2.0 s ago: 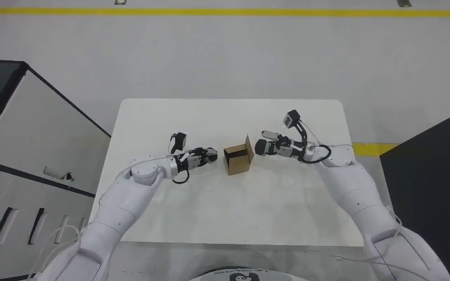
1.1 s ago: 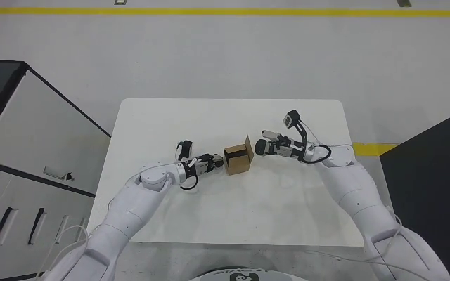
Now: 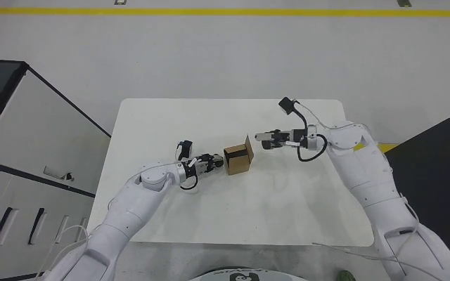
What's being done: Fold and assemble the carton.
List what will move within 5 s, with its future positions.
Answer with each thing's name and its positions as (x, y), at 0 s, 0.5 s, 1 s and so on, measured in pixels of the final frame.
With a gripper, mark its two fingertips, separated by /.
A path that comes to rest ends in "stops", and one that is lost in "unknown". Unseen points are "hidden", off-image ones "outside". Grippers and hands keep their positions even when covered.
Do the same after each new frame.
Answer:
small brown cardboard carton: (238, 158) (238, 158) (238, 158) (238, 158) (236, 159) (236, 160) (238, 161) (245, 162) (246, 161) (249, 160) (251, 158)
robot's right gripper: (254, 137)/(263, 142) (248, 144)/(266, 142) (258, 137)/(270, 139) (249, 141)/(254, 140) (245, 147)/(249, 145) (243, 149)/(247, 147) (243, 150)/(246, 149) (243, 150)/(246, 148) (244, 152)/(248, 148) (245, 155)/(246, 154) (243, 157)/(251, 148)

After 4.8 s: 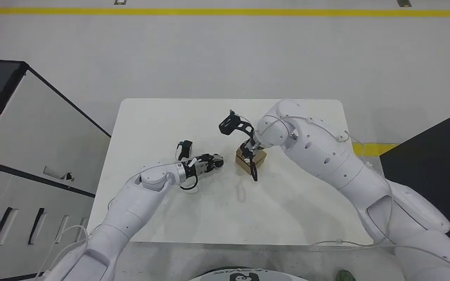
robot's right gripper: (245, 154)/(246, 153) (247, 155)/(252, 150) (249, 155)/(251, 153) (248, 157)/(250, 154) (245, 160)/(250, 155) (247, 159)/(247, 159) (246, 159)/(246, 159) (246, 160)/(246, 160) (245, 160)/(247, 158) (237, 155)/(261, 138) (249, 140)/(272, 131)

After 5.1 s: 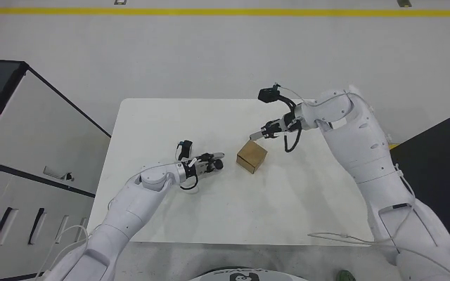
small brown cardboard carton: (252, 157) (252, 157) (252, 157) (252, 157) (252, 157) (252, 157) (252, 157) (252, 156) (250, 152) (251, 147) (250, 143)
robot's left gripper: (222, 163)/(224, 154) (222, 160)/(232, 149) (220, 157)/(236, 152) (223, 152)/(250, 167) (222, 153)/(253, 173) (227, 154)/(258, 175) (230, 152)/(261, 173) (233, 151)/(260, 170) (237, 150)/(255, 163) (237, 146)/(257, 160) (237, 141)/(257, 157)
robot's right gripper: (249, 140)/(272, 131) (274, 126)/(280, 131) (279, 123)/(280, 133) (299, 116)/(286, 136) stops

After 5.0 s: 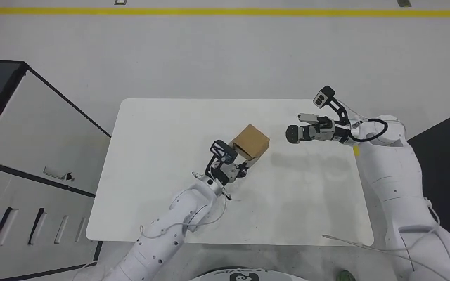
small brown cardboard carton: (250, 143) (240, 142) (240, 136) (236, 133) (235, 133) (232, 140) (238, 139) (253, 127) (247, 110) (243, 124) (256, 127)
robot's left gripper: (237, 141)/(257, 157) (225, 137)/(245, 161) (223, 124)/(243, 155) (217, 117)/(235, 154) (217, 117)/(235, 154) (215, 116)/(229, 163) (218, 113)/(233, 162) (238, 96)/(253, 153) (227, 88)/(247, 148) (225, 96)/(241, 150) (237, 98)/(253, 151)

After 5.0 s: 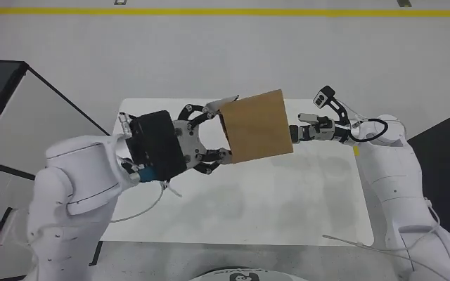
small brown cardboard carton: (256, 127) (248, 117) (235, 111) (219, 104) (206, 87) (196, 76) (186, 67) (172, 60) (180, 62) (188, 71) (192, 76)
robot's left gripper: (237, 98)/(253, 151) (227, 93)/(247, 145) (225, 104)/(224, 155) (212, 97)/(193, 130) (212, 94)/(187, 103) (203, 86)/(154, 70) (210, 93)/(157, 71) (196, 91)/(151, 71) (194, 89)/(152, 69) (202, 99)/(178, 80) (187, 92)/(177, 81)

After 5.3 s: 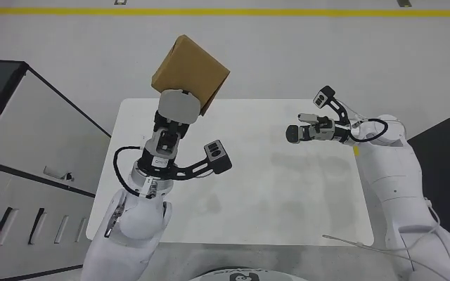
small brown cardboard carton: (190, 75) (175, 72) (185, 75) (200, 74) (217, 85) (226, 91) (235, 95) (245, 97) (249, 83) (249, 73) (249, 63)
robot's left gripper: (185, 92)/(180, 81) (168, 90)/(172, 80) (178, 93)/(177, 81) (216, 109)/(178, 77) (226, 116)/(185, 81) (238, 124)/(200, 87) (239, 124)/(201, 86) (240, 120)/(234, 94) (244, 114)/(240, 90) (238, 84)/(247, 71) (228, 74)/(254, 74)

